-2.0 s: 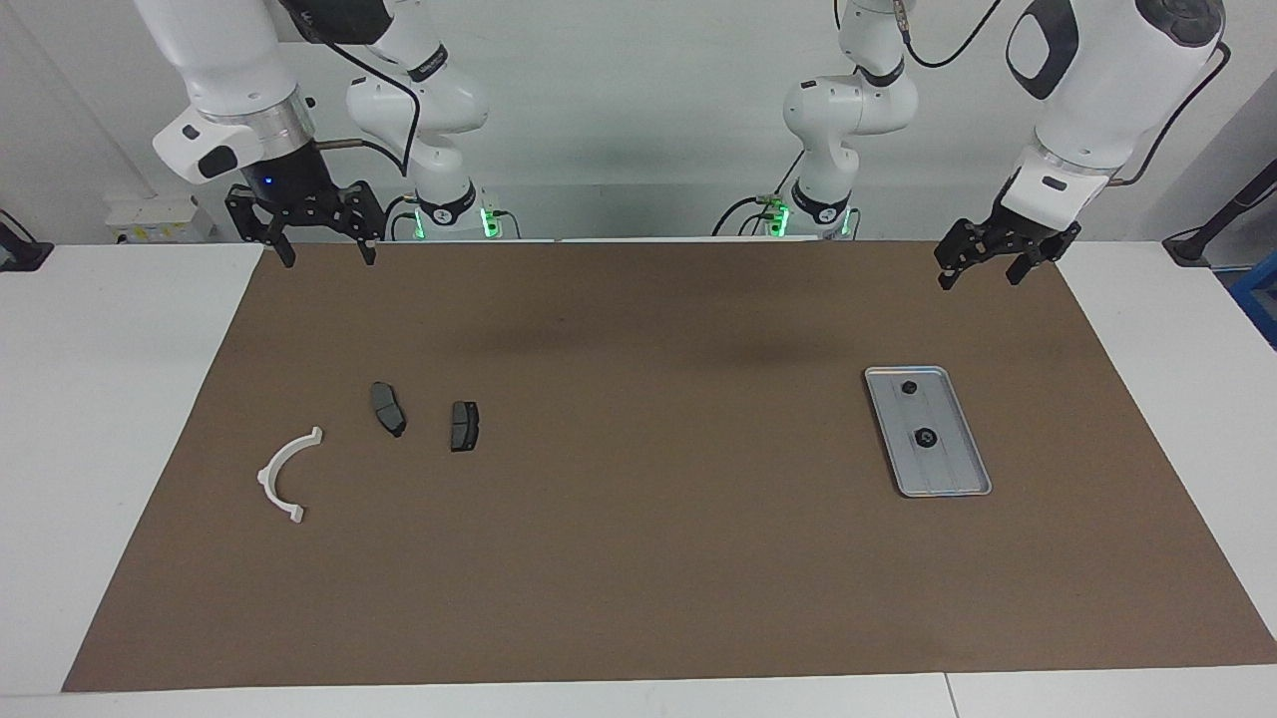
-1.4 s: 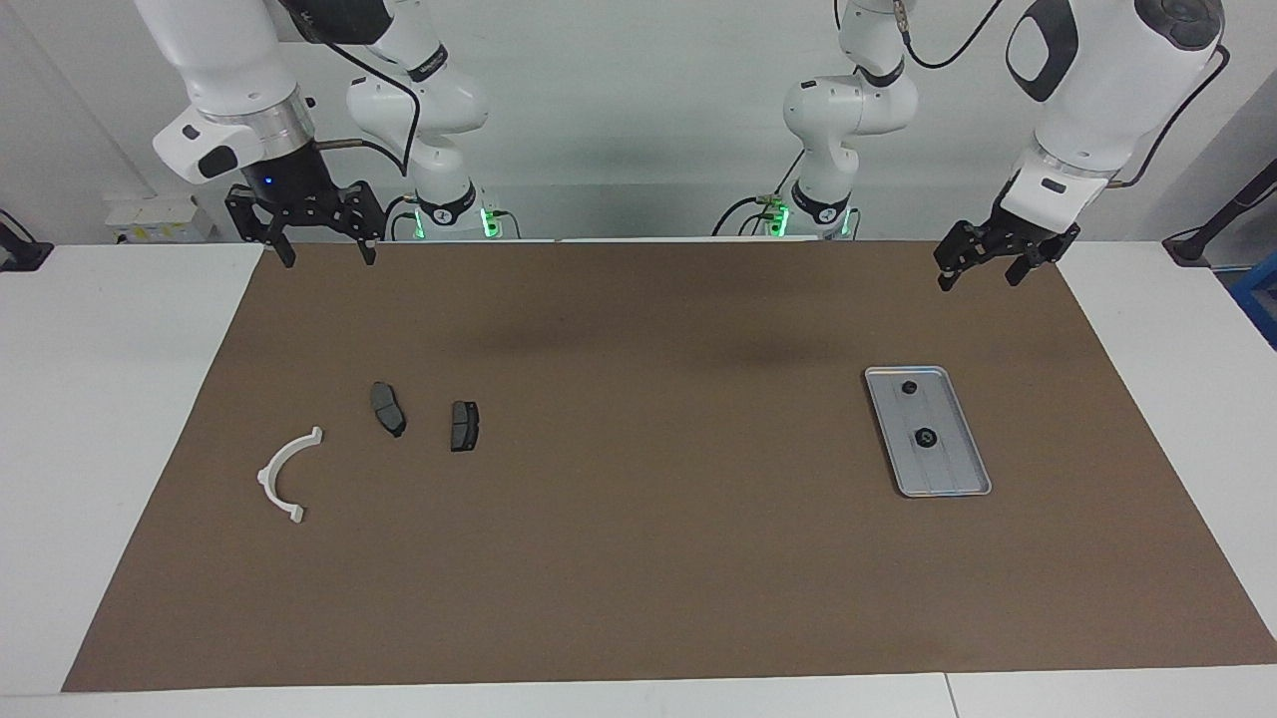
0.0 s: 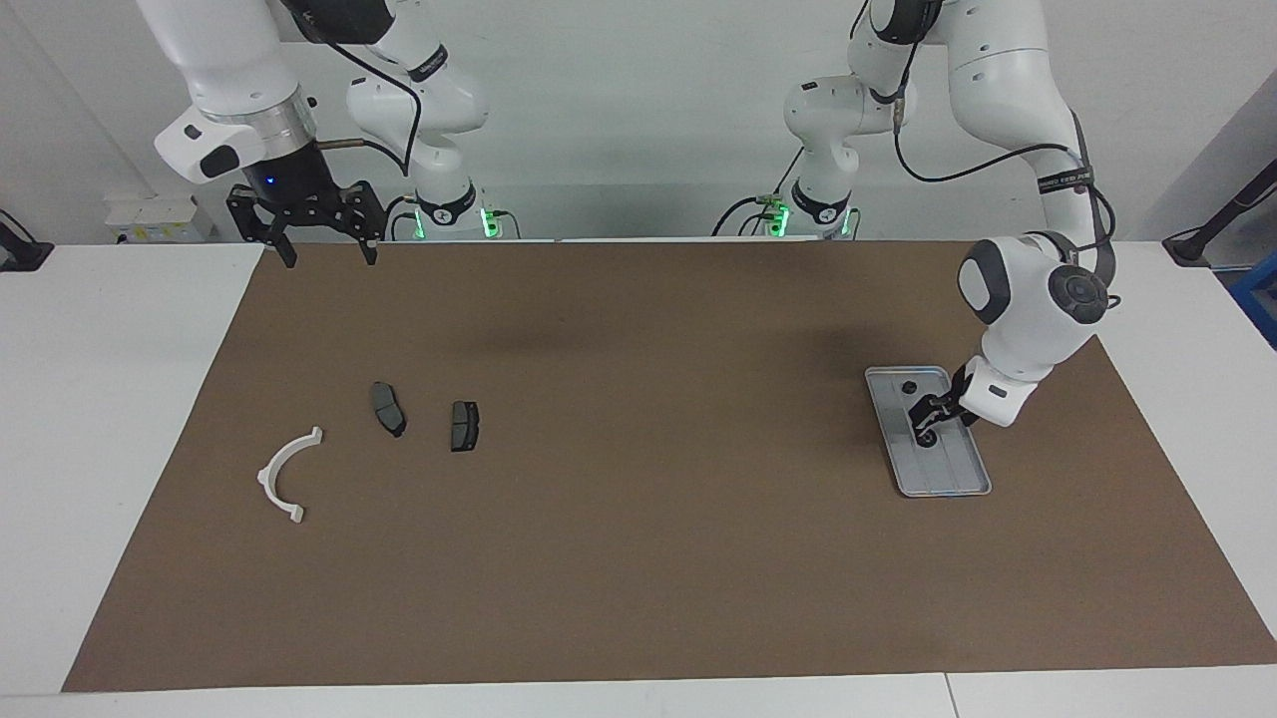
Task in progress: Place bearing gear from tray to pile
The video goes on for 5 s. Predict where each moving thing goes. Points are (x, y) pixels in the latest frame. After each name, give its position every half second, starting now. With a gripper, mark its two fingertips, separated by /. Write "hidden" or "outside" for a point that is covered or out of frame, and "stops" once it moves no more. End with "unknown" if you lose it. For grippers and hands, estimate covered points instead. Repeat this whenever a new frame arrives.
larger black bearing gear: (926, 437) (926, 437) (926, 437) (925, 437) (866, 437) (744, 439) (724, 445) stops
robot's left gripper: (923, 429)/(967, 419) (915, 434)/(953, 424) (914, 435)/(947, 426) (919, 435)/(937, 430) (871, 435)/(888, 427) (726, 444)/(742, 436) (717, 449)/(735, 440) (758, 432)/(804, 412) (872, 385)/(922, 380) (898, 387)/(942, 384) (892, 388)/(934, 381)
robot's right gripper: (293, 262)/(368, 260) (294, 262)/(368, 260) (294, 262)/(368, 260) (302, 263)/(375, 259) (387, 314)/(454, 311) (418, 356)/(481, 357) (416, 356)/(478, 357) (451, 358)/(510, 366) (580, 369)/(634, 386) (649, 399)/(701, 419) (670, 420)/(722, 441)

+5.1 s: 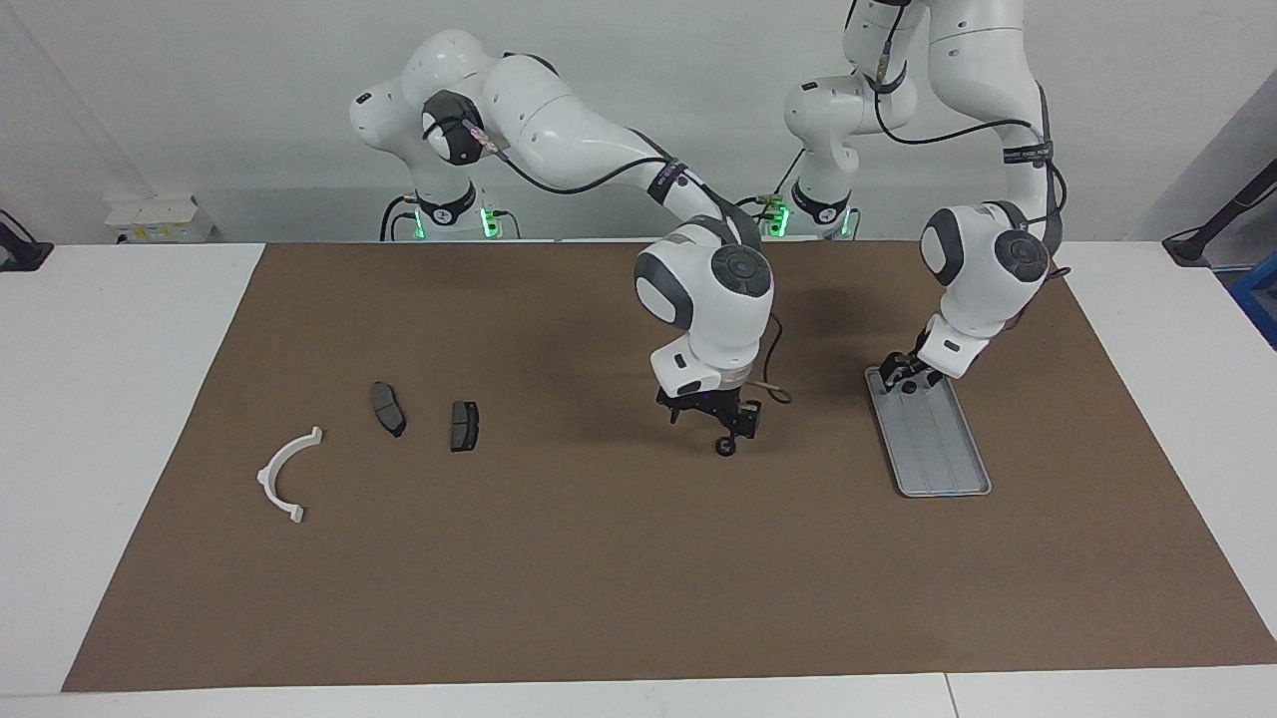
larger black bearing gear: (724, 445) (724, 445) (724, 445) (724, 445) (724, 445) (697, 441) (589, 425) (495, 423) (452, 468) (408, 512) (381, 541)
smaller black bearing gear: (908, 387) (908, 387) (914, 387) (932, 389) (931, 389) (911, 391) (837, 400) (775, 410) (751, 421) (727, 433) (712, 441)
robot's left gripper: (892, 388)/(933, 381) (897, 387)/(922, 382) (911, 387)/(923, 385) (928, 387)/(940, 384) (926, 387)/(938, 384) (924, 393)/(936, 389) (837, 409)/(848, 404) (711, 431)/(723, 425) (709, 445)/(721, 439) (707, 446)/(734, 433) (851, 413)/(898, 388)
robot's right gripper: (676, 421)/(728, 442) (702, 426)/(755, 443) (695, 438)/(746, 455) (702, 441)/(741, 454) (714, 444)/(734, 451) (702, 439)/(721, 446) (577, 400)/(602, 403) (389, 463)/(416, 461) (360, 529)/(384, 526) (362, 542)/(385, 538) (360, 541)/(402, 535)

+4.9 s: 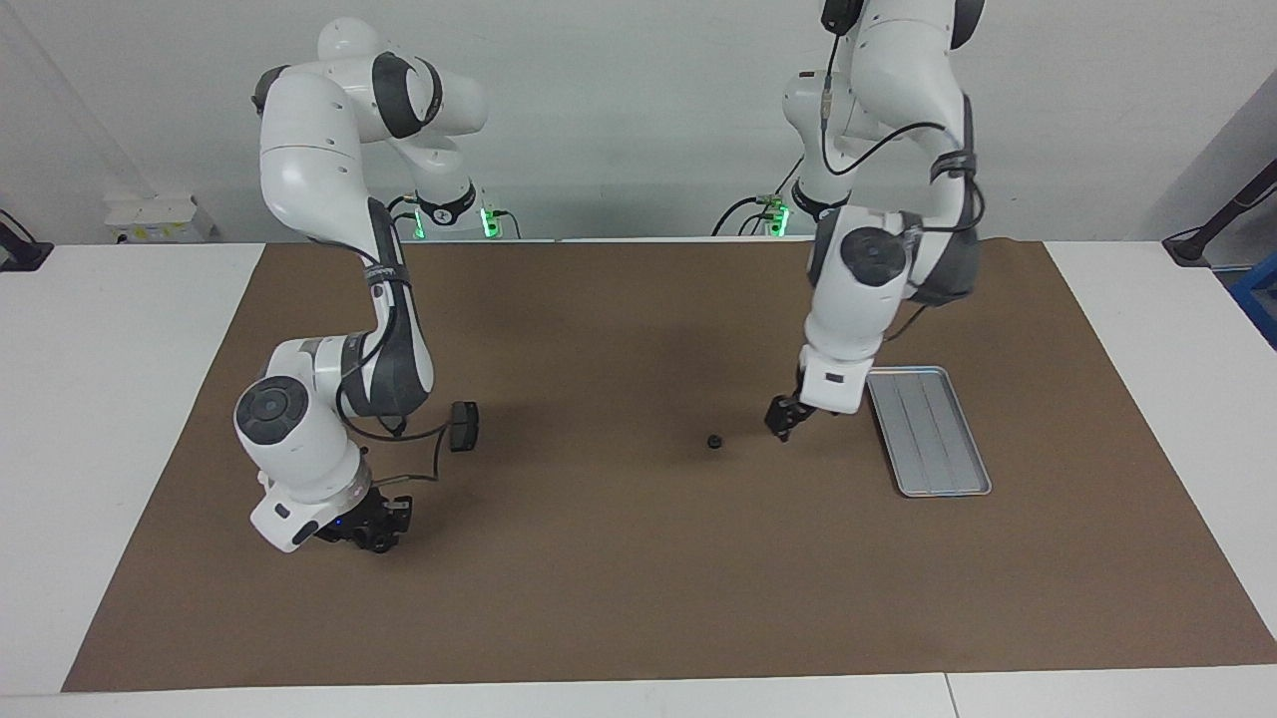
smaller black bearing gear: (712, 441) (712, 441) (712, 441) (712, 441) (712, 441) (712, 441) (712, 441) (712, 441) (712, 441) (712, 441) (632, 467)
robot's left gripper: (798, 434)/(844, 409) (931, 350)/(984, 331) (961, 319)/(1016, 303) (957, 311)/(1013, 297) (954, 297)/(1013, 284) (964, 284)/(1024, 270) stops
robot's right gripper: (363, 544)/(393, 539) (429, 471)/(493, 470) (634, 382)/(692, 397) (685, 407)/(739, 422) (684, 423)/(736, 438) (691, 431)/(731, 442) (694, 441)/(728, 451) (695, 440)/(729, 450) (698, 439)/(729, 449) (708, 443)/(721, 447) (656, 452)/(670, 454)

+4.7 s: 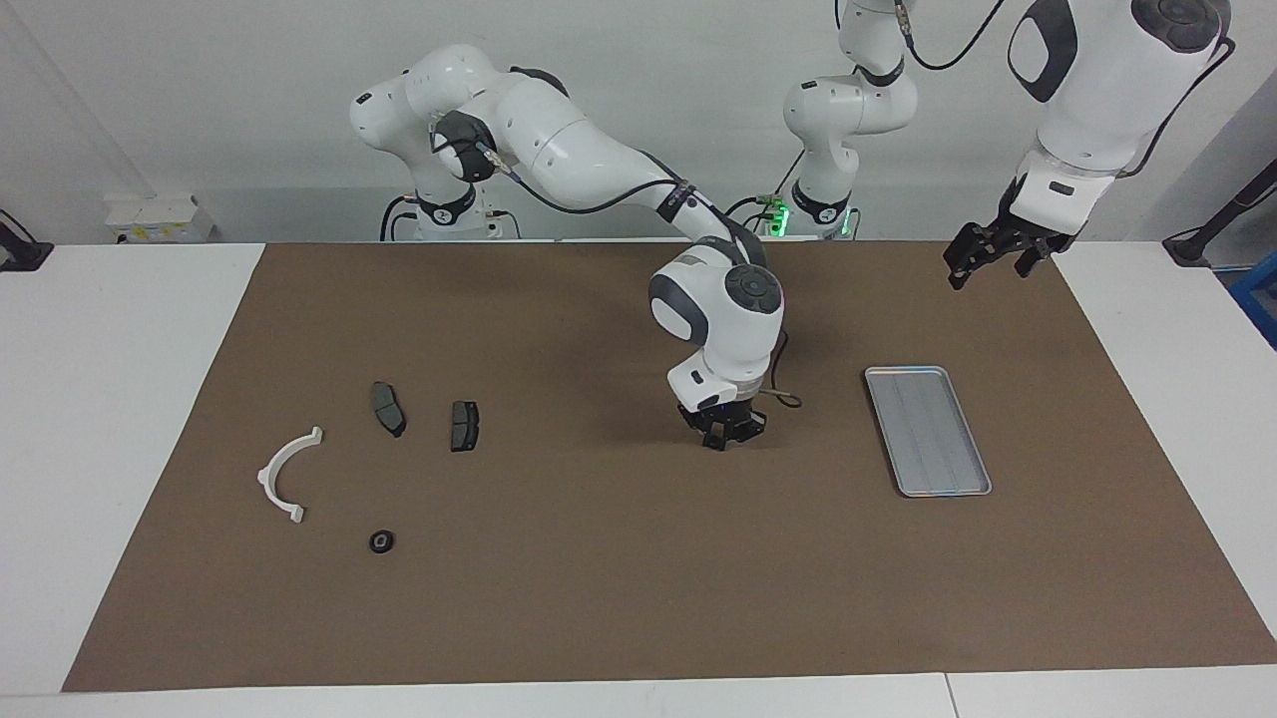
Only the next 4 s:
smaller black bearing gear: (712, 441) (587, 481) (462, 522) (441, 529) stops
robot's right gripper: (707, 443)/(720, 447) (578, 463)/(594, 464) (442, 523)/(458, 522) (432, 533)/(447, 532) (406, 526)/(466, 520) (374, 523)/(438, 519) (336, 413)/(407, 411) (330, 252)/(404, 250) (321, 241)/(394, 241)

